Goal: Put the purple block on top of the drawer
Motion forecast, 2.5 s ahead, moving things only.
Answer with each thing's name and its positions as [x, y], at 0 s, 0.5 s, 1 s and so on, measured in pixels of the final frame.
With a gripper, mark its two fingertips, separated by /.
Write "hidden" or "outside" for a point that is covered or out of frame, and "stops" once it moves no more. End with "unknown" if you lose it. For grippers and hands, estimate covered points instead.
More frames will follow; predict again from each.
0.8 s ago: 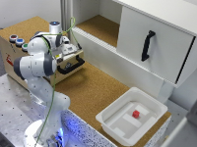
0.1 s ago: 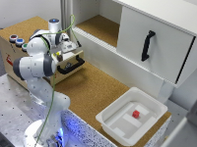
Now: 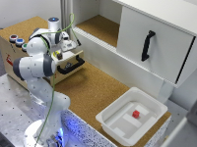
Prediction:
gripper: [62, 52]/[58, 54] [58, 38]/[54, 39] [52, 32]/[49, 33] [50, 32]/[46, 33] [49, 30]/[43, 32] [49, 24]/[41, 28]

